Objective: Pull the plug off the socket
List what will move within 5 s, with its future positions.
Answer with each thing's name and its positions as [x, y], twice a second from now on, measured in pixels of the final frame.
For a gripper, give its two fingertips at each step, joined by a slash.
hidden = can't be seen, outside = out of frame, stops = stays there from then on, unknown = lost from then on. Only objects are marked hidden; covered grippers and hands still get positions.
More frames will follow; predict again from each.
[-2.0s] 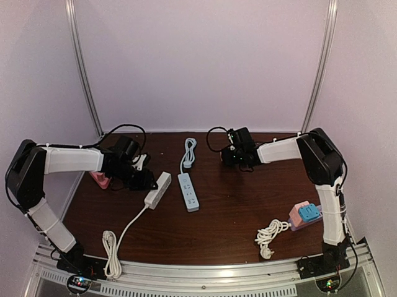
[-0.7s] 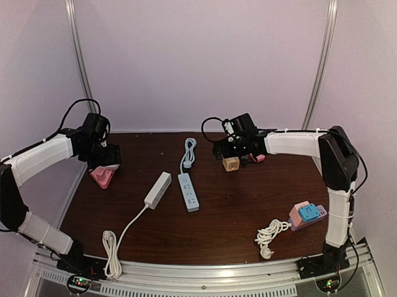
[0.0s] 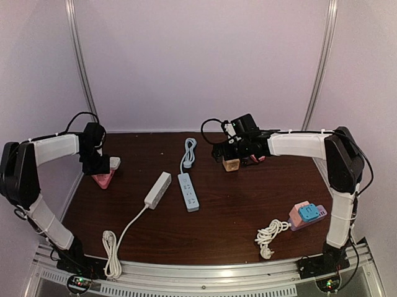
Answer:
pink triangular socket: [103, 176] [101, 176] [105, 177] [126, 181] [136, 183] [135, 181] [135, 181] [142, 179] [147, 178] stops
white square plug adapter: [114, 163] [111, 161] [115, 162] [135, 166] [146, 168] [146, 168] [146, 168] [149, 167] [150, 166] stops
small pink charger plug: [101, 174] hidden hidden hidden [138, 181] [138, 180] [138, 179] [150, 177] hidden hidden [159, 174]
robot's left gripper: [96, 173]/[107, 172] [98, 172]/[104, 172] [103, 173]/[109, 172] [127, 178]/[133, 177] [132, 179]/[146, 175] [107, 176]/[118, 167] [118, 174]/[126, 164] [127, 180]/[133, 172] [134, 180]/[139, 174] stops
robot's right gripper: [212, 154]/[232, 151] [212, 155]/[232, 151] [211, 155]/[231, 152] [201, 155]/[221, 150] [186, 158]/[206, 154] [156, 165]/[177, 160] [156, 173]/[176, 168] [154, 172]/[174, 166] [152, 176]/[169, 171] [153, 173]/[165, 171] [156, 176]/[163, 174]

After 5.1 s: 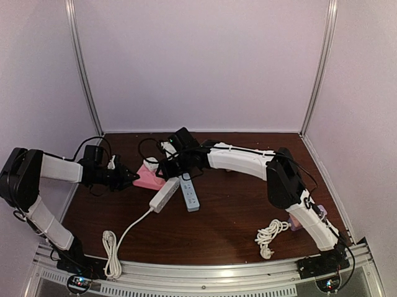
small pink charger plug: [159, 174] [159, 174] hidden hidden [158, 152] [181, 164] [207, 170] [213, 180] [216, 185] [215, 192] [215, 192]
robot's right gripper: [157, 175]/[162, 174] [157, 175]/[163, 173] [158, 175]/[163, 174] [158, 177]/[163, 175] [156, 153]/[162, 151] [177, 160]/[182, 159] [210, 170]/[215, 170] [211, 177]/[216, 177] [215, 182]/[219, 183] [214, 184]/[223, 185] [206, 174]/[220, 174]

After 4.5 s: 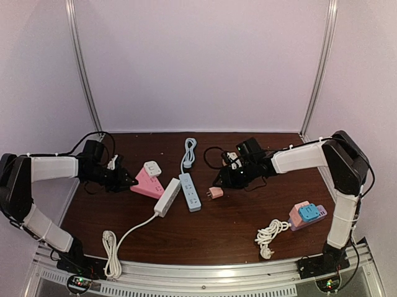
white square plug adapter: [153, 169] [155, 169] [157, 171] [160, 172] [160, 171] [159, 169] [159, 168] [158, 168] [158, 167] stops
robot's right gripper: [214, 185]/[223, 186] [201, 170]/[215, 170] [168, 162]/[180, 163] [159, 168]/[169, 171] [157, 170]/[165, 173] [159, 167]/[165, 169] [159, 167]/[162, 169] [158, 167]/[161, 168] [158, 167]/[160, 168] [160, 166]/[161, 167] [162, 165]/[164, 166]

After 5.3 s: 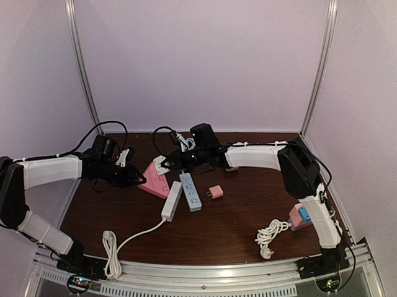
white square plug adapter: [161, 165] [164, 161] [178, 160] [210, 167] [238, 173] [246, 178] [248, 181] stops
robot's left gripper: [139, 184]/[144, 183] [139, 184]/[144, 183] [139, 184]/[144, 182] [142, 179]/[148, 177] [142, 177]/[146, 174] [143, 175]/[147, 172] [143, 175]/[147, 172] [143, 175]/[147, 172] [140, 179]/[147, 175] [138, 181]/[146, 177] [134, 179]/[146, 173]
robot's right gripper: [162, 165]/[164, 165] [164, 160]/[167, 160] [174, 164]/[176, 164] [213, 163]/[216, 163] [240, 174]/[243, 175] [246, 177]/[248, 178] [248, 179]/[251, 181] [249, 179]/[259, 183] [255, 167]/[270, 172] [268, 165]/[289, 171] [296, 181]/[319, 191]

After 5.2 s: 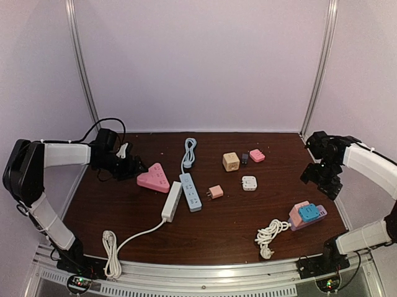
purple power strip: [308, 218] [308, 218] [301, 213] [267, 203] [242, 202] [236, 208] [234, 207] [233, 202] stops
pink cube socket: [301, 213] [301, 213] [297, 212] [268, 205] [247, 205] [242, 211] [239, 209] [238, 205] stops
blue square plug adapter: [309, 212] [309, 212] [307, 210] [279, 202] [258, 200] [252, 204] [248, 201] [246, 196] stops
robot's left gripper: [135, 176]/[148, 171] [135, 174]/[148, 169] [135, 175]/[148, 169] [134, 175]/[147, 170] [133, 175]/[147, 169] [141, 170]/[154, 165] [147, 168]/[161, 163] [155, 170]/[169, 165] [177, 178]/[192, 175] [212, 190]/[227, 193] [219, 196]/[233, 201]
robot's right gripper: [307, 183]/[328, 197] [307, 201]/[321, 216] [303, 203]/[310, 212] [266, 182]/[277, 188] [226, 196]/[238, 195] [227, 198]/[239, 196] [225, 199]/[236, 197] [217, 183]/[234, 182] [234, 169]/[255, 171] [247, 194]/[260, 197] [245, 198]/[253, 201]

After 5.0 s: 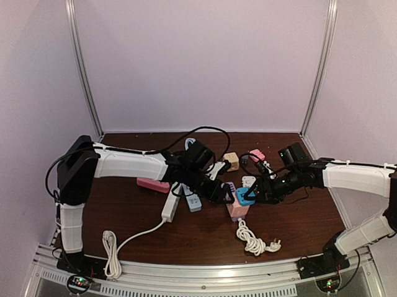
blue square plug adapter: [246, 196] [244, 196] [245, 196] [245, 195] [246, 194] [247, 191] [254, 175] [268, 174] [282, 174] stops
robot's left gripper: [219, 198]/[234, 202] [221, 198]/[235, 202] [221, 198]/[235, 202] [221, 197]/[235, 201] [221, 197]/[235, 200] [221, 196]/[235, 200] [221, 195]/[236, 199] [225, 182]/[241, 186] [199, 169]/[216, 171] [199, 173]/[215, 175] [199, 174]/[215, 175]
robot's right gripper: [244, 197]/[253, 201] [245, 197]/[250, 200] [244, 195]/[249, 198] [243, 194]/[245, 195] [244, 193]/[246, 195] [246, 191]/[248, 193] [252, 174]/[254, 176] [276, 168]/[280, 169] [286, 171]/[289, 170] [283, 174]/[287, 173] [275, 176]/[283, 174]

